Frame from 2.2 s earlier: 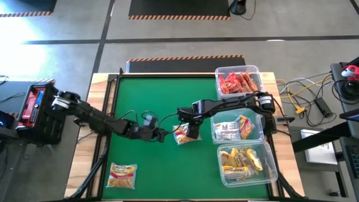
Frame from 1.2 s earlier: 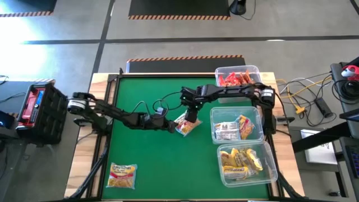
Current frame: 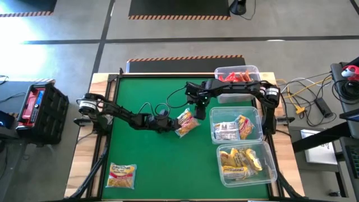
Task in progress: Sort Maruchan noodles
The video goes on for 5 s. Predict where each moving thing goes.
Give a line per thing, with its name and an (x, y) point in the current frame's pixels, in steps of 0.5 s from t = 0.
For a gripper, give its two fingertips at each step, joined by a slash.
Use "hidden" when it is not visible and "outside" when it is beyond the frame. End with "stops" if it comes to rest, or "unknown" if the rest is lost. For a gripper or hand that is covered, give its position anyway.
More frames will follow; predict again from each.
robot's left gripper: (177, 129)/(179, 129) (174, 131)/(177, 130) (171, 129)/(174, 129) (171, 128)/(174, 129) (171, 128)/(174, 128) (171, 128)/(174, 128) (171, 128)/(174, 128) (169, 123)/(172, 124) (158, 117)/(161, 118) (155, 118)/(159, 119) (153, 118)/(157, 119)
robot's right gripper: (198, 110)/(198, 107) (194, 111)/(195, 107) (184, 112)/(185, 110) (182, 116)/(185, 112) (181, 120)/(184, 116) (180, 122)/(183, 118) (179, 121)/(182, 118) (180, 120)/(182, 119) (182, 119)/(183, 118) (182, 119)/(183, 119) (187, 113)/(187, 112)

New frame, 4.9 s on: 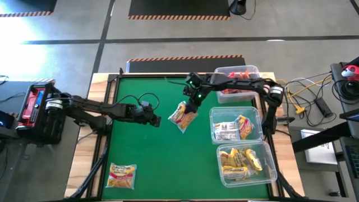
yellow Maruchan noodle packet: (183, 117) (202, 120) (220, 122) (227, 119) (224, 121) stops
yellow Maruchan noodle packet: (122, 176) (122, 176) (122, 176) (122, 176) (122, 176) (122, 176) (122, 176) (122, 176) (122, 176) (125, 175) (140, 158)
robot's left gripper: (154, 118)/(157, 119) (153, 118)/(157, 119) (153, 118)/(157, 119) (153, 117)/(156, 118) (150, 117)/(153, 119) (150, 122)/(153, 124) (156, 137)/(159, 138) (132, 166)/(136, 166) (114, 176)/(119, 177) (119, 176)/(124, 177) (132, 157)/(137, 158)
robot's right gripper: (185, 113)/(185, 113) (195, 112)/(195, 112) (219, 116)/(220, 116) (228, 112)/(228, 112) (224, 115)/(226, 113) (218, 112)/(220, 109) (198, 112)/(198, 109) (193, 123)/(192, 119) (189, 127)/(189, 123) (190, 125)/(190, 121) (190, 123)/(190, 119)

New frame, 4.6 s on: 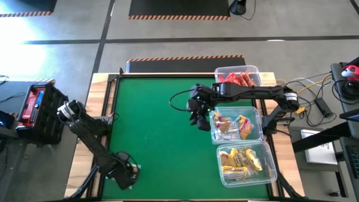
yellow Maruchan noodle packet: (126, 175) (144, 153) (162, 132) (171, 118) (172, 118) (173, 117) (173, 116) (173, 116) stops
robot's left gripper: (120, 174)/(125, 175) (136, 152)/(141, 153) (156, 130)/(160, 132) (168, 109)/(172, 111) (159, 121)/(162, 123) (167, 122)/(169, 123) (165, 123)/(168, 123) stops
robot's right gripper: (191, 124)/(190, 120) (190, 123)/(190, 119) (187, 112)/(187, 107) (190, 94)/(191, 90) (184, 106)/(185, 104) (179, 109)/(181, 107) (178, 111)/(180, 109) (178, 109)/(180, 106) (176, 110)/(179, 106) (172, 113)/(175, 111) (170, 115)/(172, 113)

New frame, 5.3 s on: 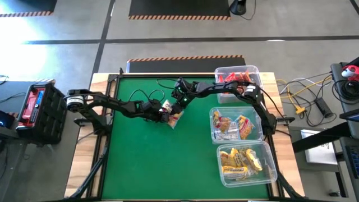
yellow Maruchan noodle packet: (171, 114) (170, 115) (169, 116) (171, 108) (172, 100) (188, 102) (204, 107) (223, 116) (234, 121) (237, 126) (238, 126)
robot's left gripper: (164, 121)/(166, 121) (161, 118)/(163, 119) (149, 120)/(152, 121) (150, 121)/(152, 121) (150, 121)/(152, 121) (149, 120)/(152, 120) (149, 118)/(152, 119) (150, 117)/(152, 117) (151, 116)/(154, 116) (156, 116)/(159, 116) (163, 116)/(166, 118)
robot's right gripper: (170, 116)/(172, 114) (170, 115)/(172, 114) (170, 115)/(171, 113) (170, 113)/(171, 112) (172, 100)/(173, 100) (191, 102)/(192, 100) (206, 105)/(206, 102) (228, 119)/(228, 116) (236, 122)/(237, 118) (238, 120)/(237, 114) (229, 105)/(230, 100)

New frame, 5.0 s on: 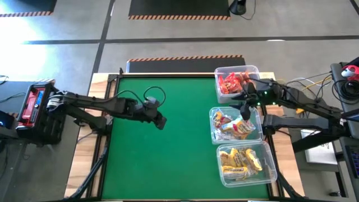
robot's left gripper: (163, 116)/(166, 118) (142, 111)/(145, 113) (138, 110)/(142, 112) (143, 112)/(146, 114) (143, 112)/(146, 114) (143, 112)/(146, 114) (140, 110)/(142, 113) (138, 110)/(140, 113) (138, 105)/(140, 108) stops
robot's right gripper: (229, 105)/(230, 100) (227, 108)/(229, 104) (229, 98)/(231, 93) (227, 98)/(228, 94) (228, 97)/(229, 93) (225, 101)/(227, 98) stops

